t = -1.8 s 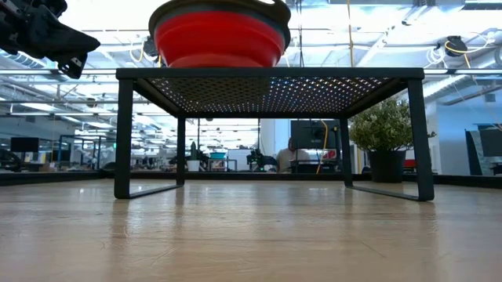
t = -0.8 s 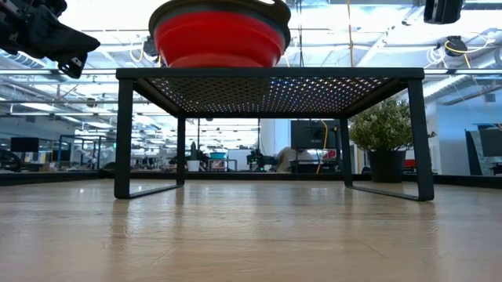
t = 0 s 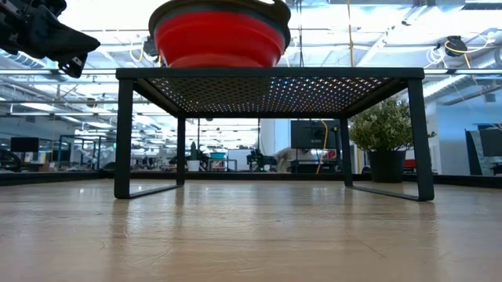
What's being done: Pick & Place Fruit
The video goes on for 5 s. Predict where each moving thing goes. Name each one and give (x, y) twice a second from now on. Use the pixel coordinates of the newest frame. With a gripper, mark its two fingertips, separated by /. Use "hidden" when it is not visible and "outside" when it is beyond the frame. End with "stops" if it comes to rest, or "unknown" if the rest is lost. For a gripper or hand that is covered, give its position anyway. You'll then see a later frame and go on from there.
knife with gray handle: hidden (340, 19) (338, 43) (341, 57) (346, 64) stops
robot's right gripper: outside outside (340, 22)/(346, 25) (335, 49)/(341, 52) (343, 55)/(349, 58) (346, 56)/(352, 59) (346, 64)/(352, 67) (346, 64)/(353, 67) (345, 64)/(357, 69) (343, 58)/(353, 62) (342, 58)/(352, 63)

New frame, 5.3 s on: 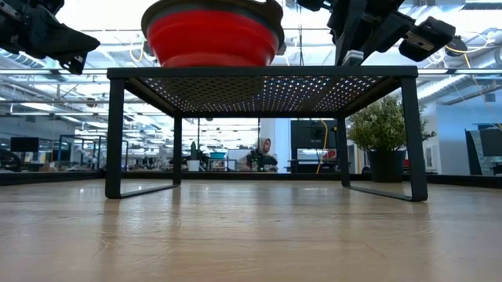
robot's right gripper: (337, 61)/(347, 66) (342, 57)/(352, 62) (342, 57)/(352, 62) (337, 54)/(358, 64) (350, 34)/(373, 46) outside/(361, 8) outside outside outside outside outside/(424, 15)

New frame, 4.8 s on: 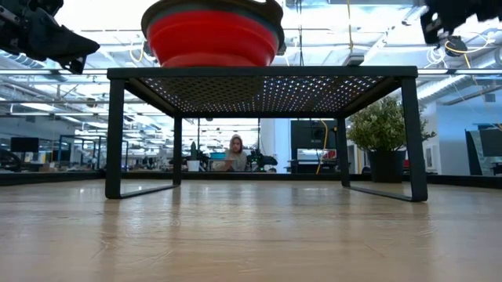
robot's left gripper: (97, 48)/(96, 47) (98, 48)/(97, 47) (99, 48)/(98, 47) (99, 49)/(97, 49) (99, 57)/(98, 56) (112, 63)/(111, 63) stops
robot's right gripper: outside (429, 27)/(411, 41) (418, 30)/(404, 42) (418, 42)/(405, 53) (410, 52)/(397, 63) stops

